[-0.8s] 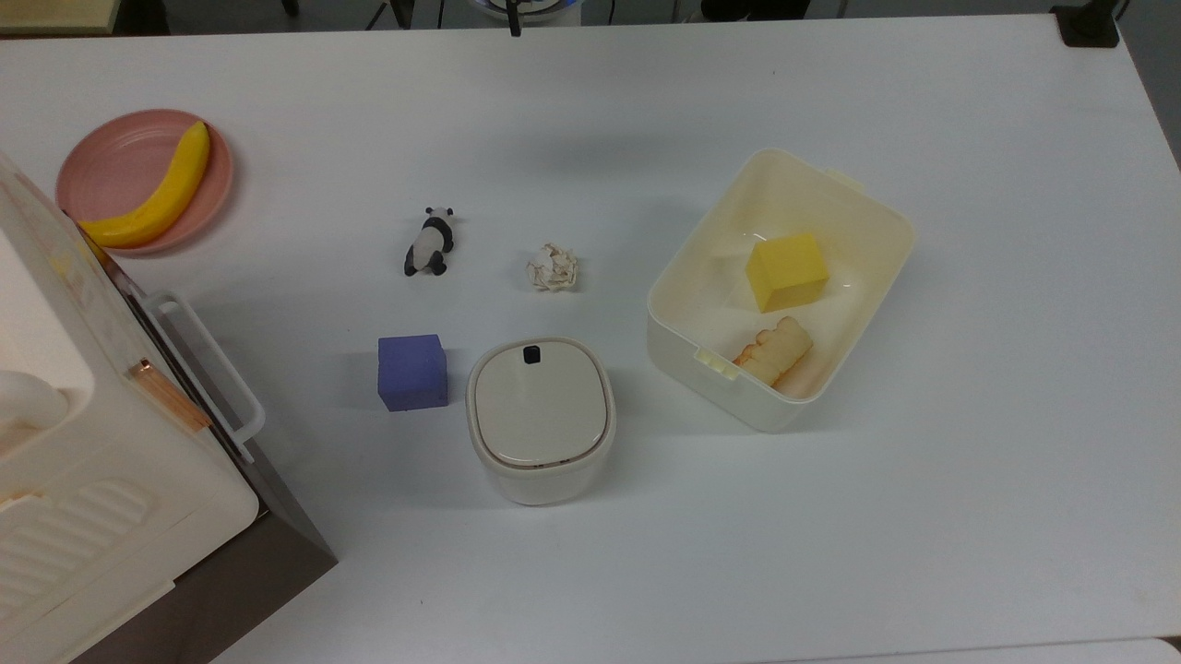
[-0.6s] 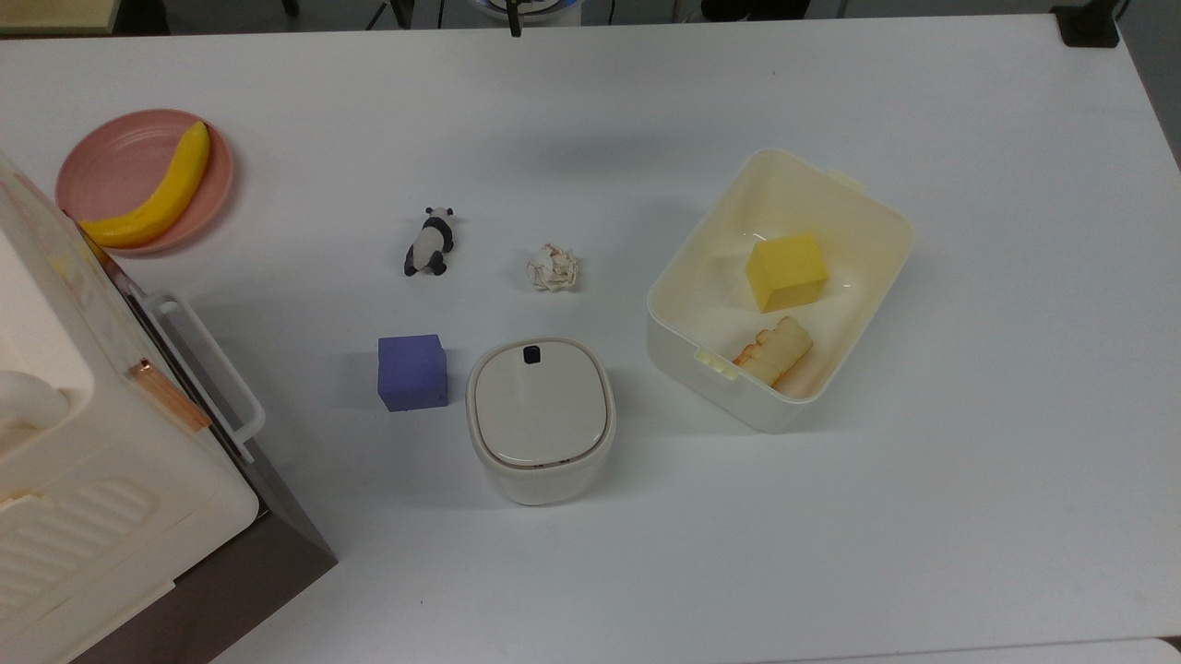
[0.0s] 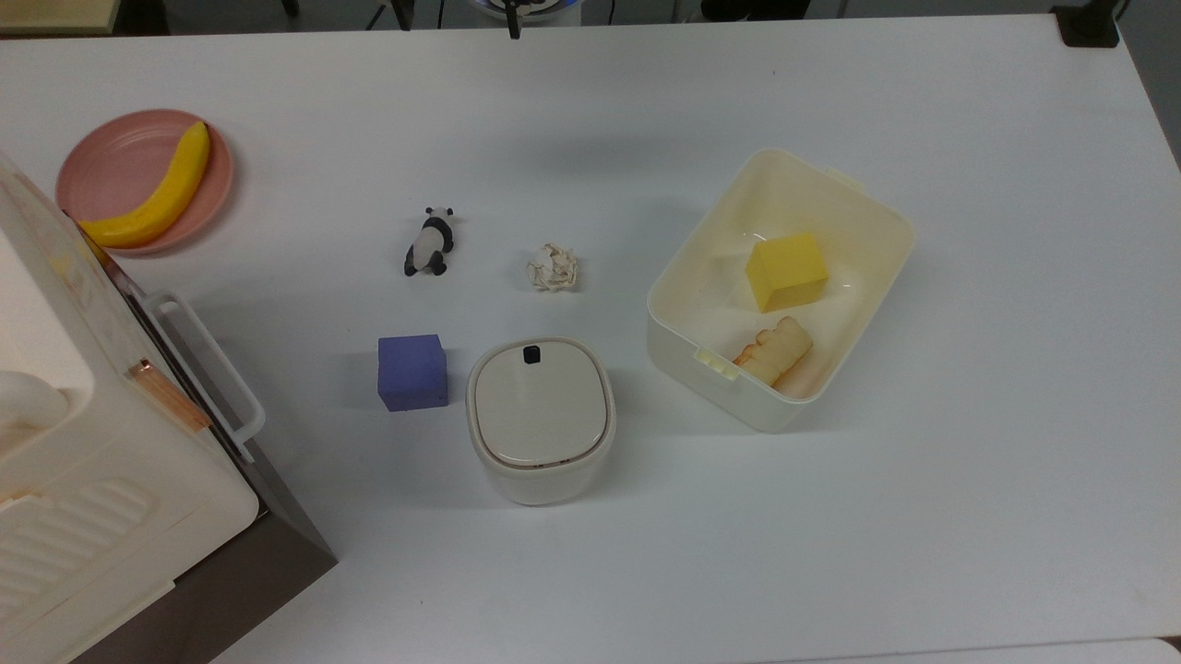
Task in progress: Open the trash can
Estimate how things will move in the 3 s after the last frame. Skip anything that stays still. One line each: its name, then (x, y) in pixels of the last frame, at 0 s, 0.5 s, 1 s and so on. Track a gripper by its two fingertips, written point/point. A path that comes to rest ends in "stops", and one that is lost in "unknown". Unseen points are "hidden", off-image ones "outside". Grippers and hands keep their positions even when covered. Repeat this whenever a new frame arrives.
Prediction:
gripper: (414, 26)/(513, 33) (446, 38)/(486, 41) (473, 109)/(474, 109) (517, 285)/(518, 285) (523, 369)/(524, 369) (534, 373)/(535, 373) (505, 242)/(507, 242)

